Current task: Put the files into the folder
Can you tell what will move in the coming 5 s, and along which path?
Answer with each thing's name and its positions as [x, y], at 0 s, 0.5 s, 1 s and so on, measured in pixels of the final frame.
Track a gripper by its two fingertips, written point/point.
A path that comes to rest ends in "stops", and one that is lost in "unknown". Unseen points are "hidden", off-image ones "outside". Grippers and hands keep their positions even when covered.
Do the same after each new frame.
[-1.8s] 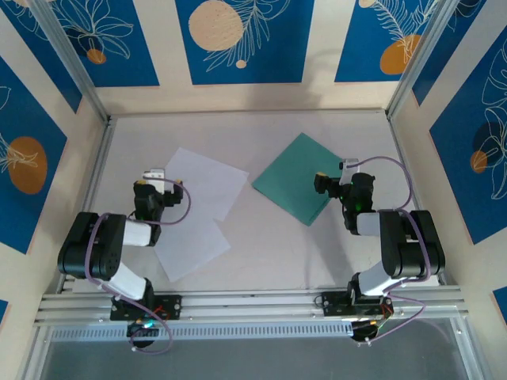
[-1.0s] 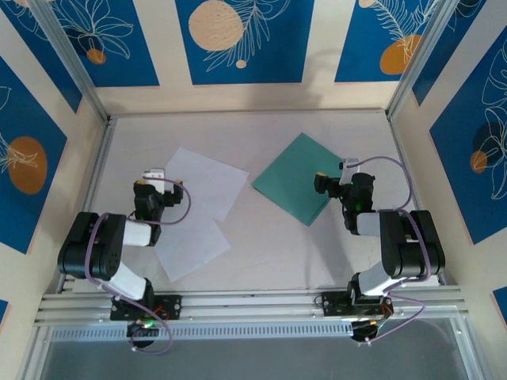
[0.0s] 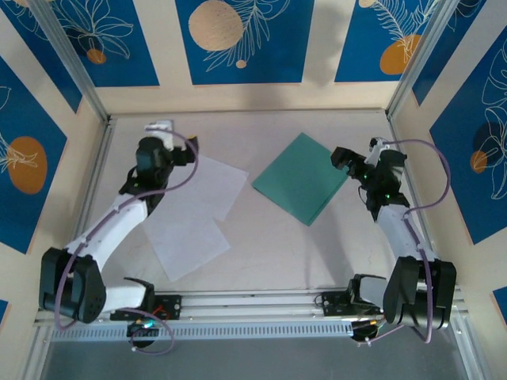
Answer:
robot's left gripper: [161, 138]/[191, 138] [245, 150]/[269, 156] [259, 164]/[282, 167] [264, 169]/[285, 171] [264, 171]/[285, 172] [265, 174]/[285, 174] [265, 174]/[286, 174] [264, 174]/[285, 174] [268, 180]/[288, 178] [267, 183]/[287, 179] [243, 170]/[265, 168]
robot's right gripper: [337, 151]/[358, 159] [322, 162]/[336, 178] [317, 174]/[328, 192] [317, 178]/[328, 195] [317, 180]/[328, 198] [317, 180]/[328, 197] [316, 182]/[327, 199] [312, 176]/[322, 191] [316, 165]/[322, 173] [323, 166]/[324, 166] [324, 161]/[325, 161]

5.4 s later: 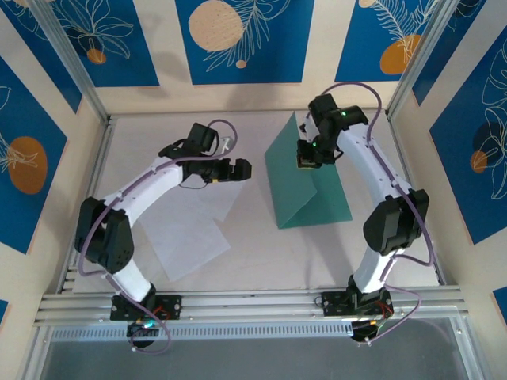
green folder: [303, 178] [298, 179] [291, 179] [284, 181] [276, 185] [274, 191] [276, 191] [286, 190] [295, 191] stops
robot's left gripper: [226, 177]/[249, 175] [218, 181]/[240, 178] [212, 186]/[234, 181] [199, 182]/[220, 175] [197, 179]/[219, 173] [199, 188]/[221, 180] [186, 195]/[211, 188] [186, 195]/[211, 189] [187, 192]/[211, 185] [174, 200]/[198, 192] [149, 238]/[175, 223]
robot's right gripper: [301, 167]/[302, 167] [284, 163]/[287, 163] [257, 159]/[270, 160] [227, 152]/[241, 156] [222, 157]/[234, 163] [257, 157]/[268, 166] [301, 181]/[311, 192] [321, 182]/[329, 194] [331, 182]/[339, 194] [275, 149]/[286, 157] [201, 195]/[213, 199]

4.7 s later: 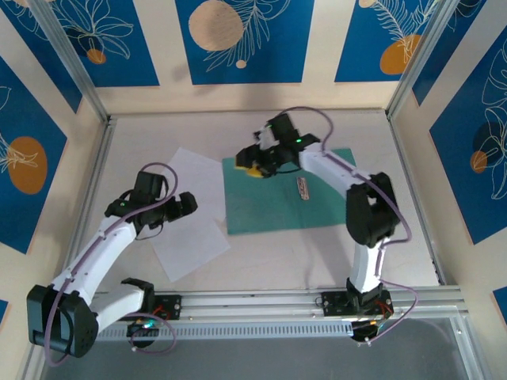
robot's left gripper: [166, 216]/[192, 205] [145, 253]/[170, 235] [151, 253]/[168, 239] [157, 248]/[173, 234] [154, 251]/[170, 237] [154, 251]/[170, 236] [155, 251]/[174, 231] [155, 250]/[173, 232] [156, 250]/[173, 231] [159, 244]/[175, 226] [159, 246]/[175, 227]
robot's right gripper: [236, 166]/[247, 172] [194, 204]/[206, 207] [194, 207]/[206, 211] [195, 210]/[207, 213] [198, 213]/[210, 217] [198, 219]/[210, 222] [197, 219]/[210, 222] [195, 219]/[207, 223] [194, 219]/[206, 223] [194, 219]/[206, 223] [202, 218]/[216, 221]

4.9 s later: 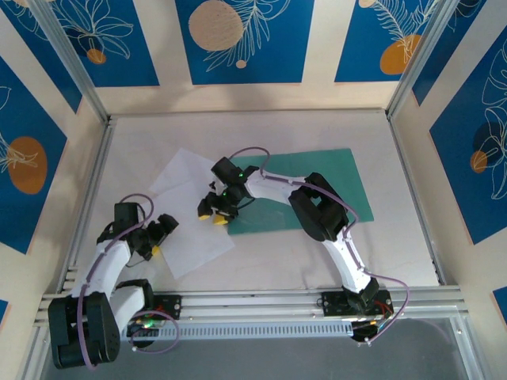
white paper sheet: [186, 227] [186, 227] [185, 227] [183, 227] [182, 226] [182, 222] [181, 215] [180, 208] [181, 187] [190, 166] [205, 160]
robot's left gripper: [159, 246]/[175, 227] [159, 246]/[175, 227] [159, 247]/[175, 226] [159, 247]/[176, 226] [159, 246]/[174, 228] [160, 240]/[170, 228] [161, 236]/[165, 232] [159, 215]/[159, 215] [159, 171]/[159, 171] [180, 147]/[180, 146] [192, 141]/[192, 141]
robot's right gripper: [201, 218]/[214, 222] [205, 215]/[219, 217] [206, 220]/[220, 221] [202, 223]/[216, 224] [200, 224]/[213, 226] [201, 223]/[214, 225] [202, 222]/[215, 225] [209, 213]/[222, 217] [228, 186]/[237, 194] [242, 183]/[245, 191] [253, 189]/[252, 192]

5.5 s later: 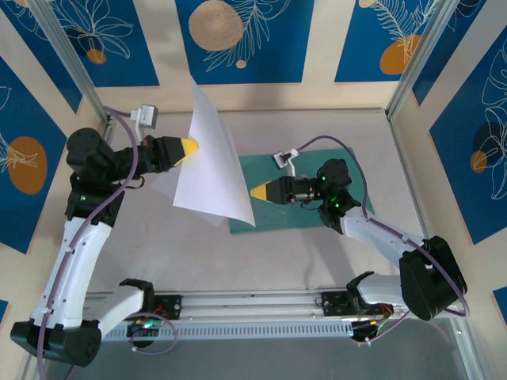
white paper sheet: [213, 161] [212, 168] [213, 174] [219, 173] [226, 173] [228, 171] stops
robot's left gripper: [198, 145]/[198, 145] [199, 157]/[199, 157] [202, 153]/[202, 153] [201, 149]/[201, 149] [205, 165]/[205, 165] [201, 163]/[201, 163] [200, 162]/[200, 162] [200, 164]/[200, 164] [200, 167]/[200, 167] [198, 168]/[198, 168] [196, 166]/[196, 166]
robot's right gripper: [254, 193]/[251, 192] [246, 180]/[242, 183] [240, 177]/[236, 186] [240, 176]/[235, 186] [253, 164]/[245, 173] [255, 164]/[248, 174] [255, 165]/[248, 174] [252, 168]/[248, 175] stops

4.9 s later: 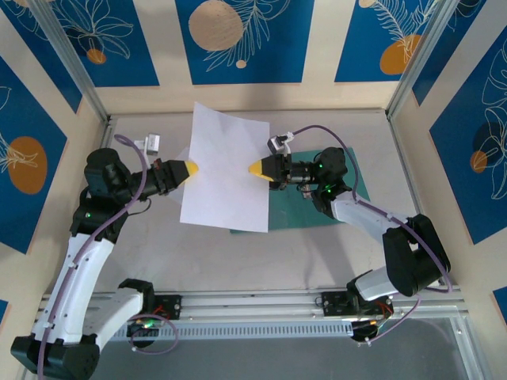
white paper sheet: [227, 169] [227, 167] [227, 166] [238, 161] [256, 152] [266, 148] [276, 148] [288, 146] [280, 142] [282, 142] [284, 150]
robot's left gripper: [196, 167]/[196, 167] [196, 164]/[196, 164] [196, 164]/[196, 164] [196, 166]/[196, 166] [184, 174]/[196, 166] [189, 194]/[205, 185] [226, 209]/[241, 205] [244, 221]/[259, 219] [233, 222]/[247, 219] [225, 221]/[241, 221] [226, 219]/[242, 218]
robot's right gripper: [249, 169]/[247, 175] [250, 169]/[248, 174] [250, 169]/[248, 174] [249, 172]/[249, 174] [262, 163]/[262, 163] [269, 148]/[269, 148] [287, 147]/[287, 147] [285, 152]/[285, 152] [280, 148]/[280, 148] [285, 142]/[286, 142] [289, 157]/[289, 156]

